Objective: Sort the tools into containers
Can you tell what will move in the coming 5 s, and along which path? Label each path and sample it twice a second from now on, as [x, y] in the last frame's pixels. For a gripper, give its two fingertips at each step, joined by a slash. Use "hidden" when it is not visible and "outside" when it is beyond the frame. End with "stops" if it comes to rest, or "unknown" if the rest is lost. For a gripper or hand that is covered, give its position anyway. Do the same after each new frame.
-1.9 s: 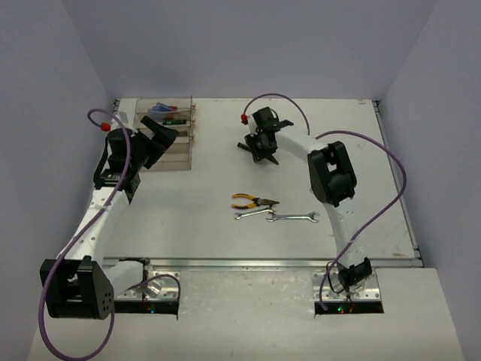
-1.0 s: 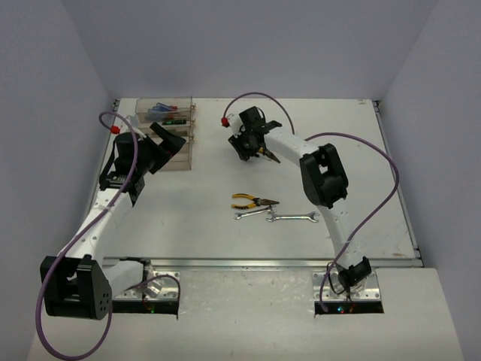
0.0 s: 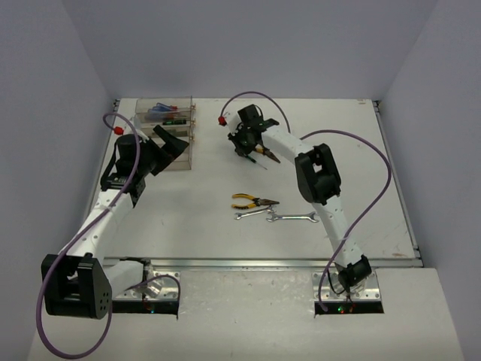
black and green screwdriver: [250, 158] [245, 150] [241, 160] [241, 160] [240, 156] [241, 150] [170, 113] [165, 121] [163, 125] stops
robot's left gripper: [170, 157]/[187, 144] [223, 166]/[234, 168] [241, 149]/[244, 153] [244, 150]/[246, 153] [247, 154]/[249, 159] [247, 149]/[248, 149] [172, 106]/[172, 105] [165, 122]/[165, 121] [161, 125]/[164, 107] [171, 144]/[184, 125] [178, 168]/[197, 157]
robot's right gripper: [239, 153]/[240, 152] [235, 134]/[236, 134] [229, 150]/[230, 150] [231, 148]/[231, 148] [231, 143]/[231, 143] [229, 140]/[235, 137] [283, 125]/[302, 128] [282, 146]/[302, 149] [277, 152]/[296, 154] [258, 158]/[275, 151] [265, 155]/[273, 149]

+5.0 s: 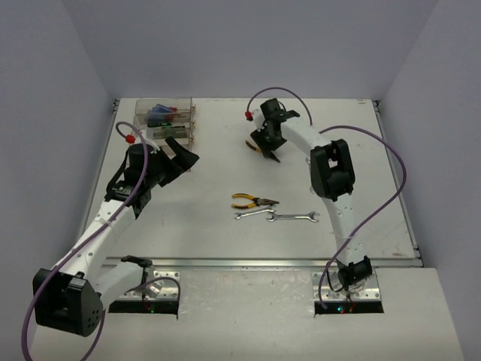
yellow needle-nose pliers: [262, 148] [263, 148] [265, 157] [264, 163] [259, 165] [252, 164] [234, 155] [204, 141] [182, 141] [159, 141] [160, 143]
robot's left gripper: [179, 169]/[198, 157] [177, 172]/[197, 163] [186, 177]/[204, 167] [200, 178]/[215, 168] [227, 174]/[240, 162] [247, 161]/[254, 153] [247, 153]/[248, 152] [166, 126]/[167, 124] [147, 133]/[147, 131] [146, 139]/[148, 127] [148, 135]/[153, 111]
robot's right gripper: [265, 155]/[273, 149] [267, 154]/[270, 152] [270, 163]/[272, 162] [268, 171]/[269, 171] [261, 170]/[262, 170] [253, 174]/[255, 173] [248, 172]/[258, 170] [261, 170]/[279, 167] [263, 178]/[282, 175] [265, 179]/[283, 176] [267, 181]/[286, 178]

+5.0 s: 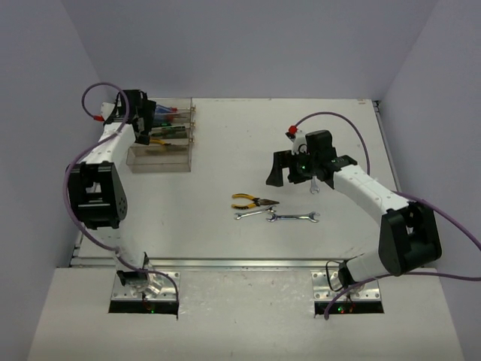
larger yellow pliers: [253, 202] [253, 202] [253, 202] [253, 202] [253, 202] [253, 202] [254, 201] [256, 193] [260, 173] [256, 159] [253, 151]
robot's left gripper: [147, 133]/[153, 109] [157, 124]/[169, 103] [165, 143]/[183, 128] [175, 151]/[193, 138] [179, 157]/[197, 144] [180, 159]/[198, 147] [180, 159]/[198, 147] [182, 160]/[199, 148] [185, 160]/[202, 149] [203, 150]/[216, 146] [211, 145]/[222, 147]
robot's right gripper: [267, 182]/[286, 178] [269, 183]/[290, 177] [274, 181]/[295, 173] [268, 195]/[286, 180] [262, 192]/[272, 175] [248, 202]/[253, 189] [246, 196]/[246, 194] [251, 187]/[251, 187] [259, 162]/[259, 162] [254, 145]/[254, 145] [255, 138]/[255, 138]

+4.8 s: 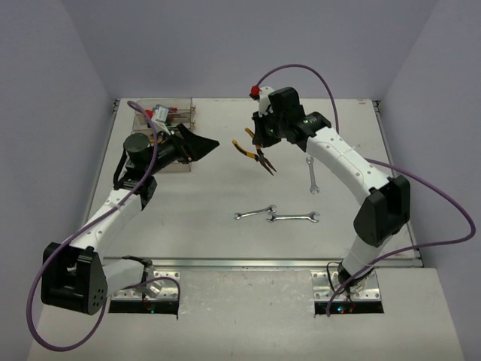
larger yellow pliers: [255, 152] [252, 151] [249, 150] [241, 148] [206, 134] [175, 136] [159, 140] stops
robot's left gripper: [206, 143]/[218, 143] [224, 147]/[234, 151] [238, 134]/[240, 134] [237, 132]/[238, 132] [191, 120]/[193, 119] [141, 125]/[141, 123] [141, 132]/[142, 130] [141, 138]/[145, 118] [146, 120]/[156, 98] [193, 158]/[213, 146] [182, 165]/[205, 157]
robot's right gripper: [255, 141]/[255, 141] [255, 134]/[255, 134] [249, 139]/[249, 139] [236, 141]/[256, 138] [263, 138]/[285, 138] [280, 152]/[304, 151] [279, 164]/[303, 161] [278, 165]/[301, 161] [269, 200]/[289, 187] [303, 170]/[321, 171] [311, 177]/[316, 177]

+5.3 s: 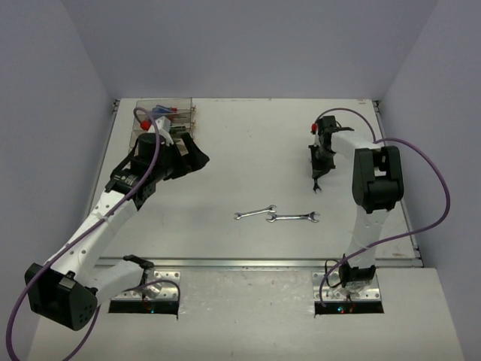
medium silver wrench: [314, 174] [302, 174] [289, 171] [265, 170] [247, 167] [223, 163] [179, 157] [160, 160] [161, 168] stops
robot's left gripper: [185, 164]/[208, 158] [213, 170]/[229, 164] [239, 170]/[250, 165] [258, 162]/[265, 158] [262, 163]/[263, 163] [202, 145]/[202, 145] [149, 146]/[149, 146] [150, 160]/[151, 141] [151, 145]/[157, 123] [168, 164]/[181, 147] [171, 163]/[183, 147]
robot's right gripper: [314, 177]/[314, 177] [302, 179]/[302, 179] [288, 173]/[288, 173] [263, 173]/[263, 173] [258, 174]/[258, 174] [261, 174]/[281, 171] [272, 184]/[294, 181] [275, 189]/[297, 182] [280, 214]/[297, 203] [282, 227]/[293, 210] [289, 218]/[290, 217]

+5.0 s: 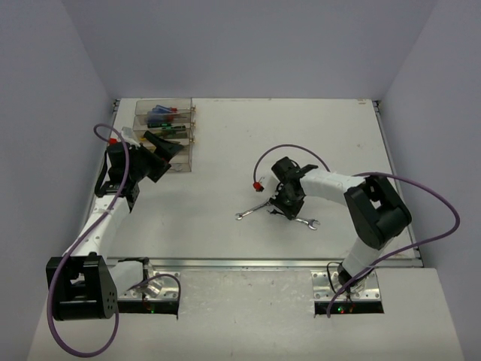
large silver wrench: [294, 217] [297, 215] [297, 202] [271, 192] [263, 186] [237, 172] [166, 143] [162, 156] stops
robot's left gripper: [170, 163]/[183, 147] [171, 163]/[183, 147] [190, 171]/[203, 159] [245, 169]/[257, 170] [265, 168]/[268, 169] [246, 151]/[246, 151] [141, 131]/[141, 131] [141, 151]/[141, 150] [135, 151]/[138, 126] [174, 155]/[193, 139] [160, 163]/[184, 152]
robot's right gripper: [289, 218]/[290, 217] [292, 218]/[292, 216] [296, 198]/[297, 197] [265, 189]/[267, 188] [260, 187]/[261, 186] [264, 183]/[285, 176] [284, 186]/[308, 181] [281, 194]/[305, 187] [272, 195]/[294, 189] [242, 183]/[267, 189] [254, 206]/[265, 213]

